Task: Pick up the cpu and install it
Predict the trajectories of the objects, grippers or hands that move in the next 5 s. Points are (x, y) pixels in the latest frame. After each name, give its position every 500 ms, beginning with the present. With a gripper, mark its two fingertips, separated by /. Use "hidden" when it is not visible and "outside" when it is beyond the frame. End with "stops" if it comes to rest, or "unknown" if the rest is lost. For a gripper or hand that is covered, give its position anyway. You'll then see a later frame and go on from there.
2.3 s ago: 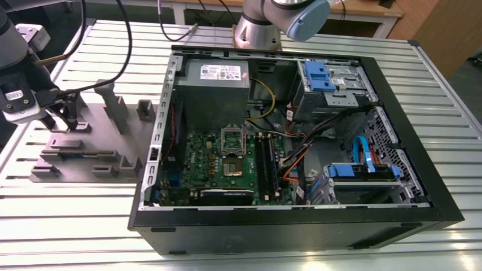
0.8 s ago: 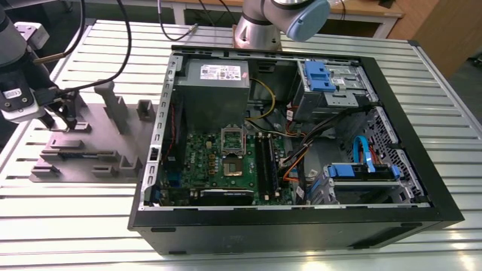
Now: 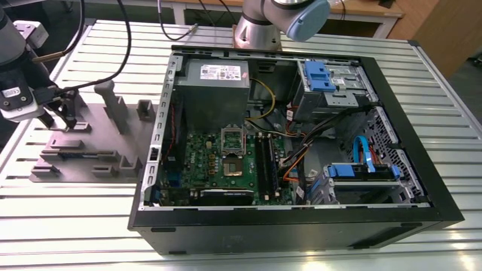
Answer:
silver square CPU chip: (59, 123) (57, 121) (56, 120) (54, 117) (52, 114) stops
gripper: (75, 130)/(56, 129) (75, 129)/(55, 128) (73, 127)/(54, 127) (70, 123)/(50, 123) (69, 122)/(49, 122) stops

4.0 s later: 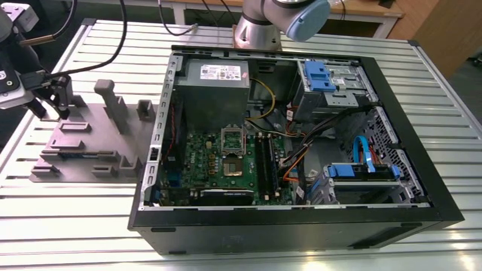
silver square CPU chip: (51, 113) (51, 112) (50, 112) (50, 112) (49, 111) (49, 110) (48, 110) (47, 109) (46, 108) stops
gripper: (68, 121)/(48, 120) (68, 120)/(48, 120) (67, 120)/(47, 119) (67, 119)/(46, 119) (67, 119)/(46, 118) (66, 118)/(46, 117) (65, 117)/(45, 117) (64, 116)/(44, 116) stops

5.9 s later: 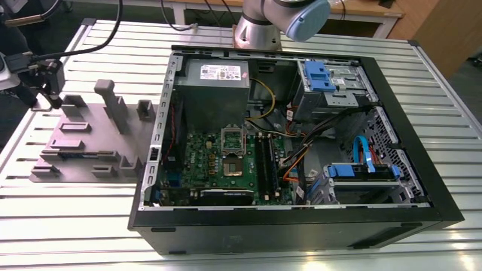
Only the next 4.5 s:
silver square CPU chip: (42, 103) (39, 100) (36, 96) (33, 92) (29, 88) (25, 82) (19, 75) (14, 68) (8, 60) (2, 53)
gripper: (60, 111)/(39, 110) (58, 108)/(37, 108) (55, 104)/(33, 104) (52, 101)/(30, 100) (49, 96)/(26, 96) (45, 91)/(21, 90) (41, 85)/(17, 84) (35, 78)/(10, 77) (29, 70)/(3, 69) (24, 64)/outside

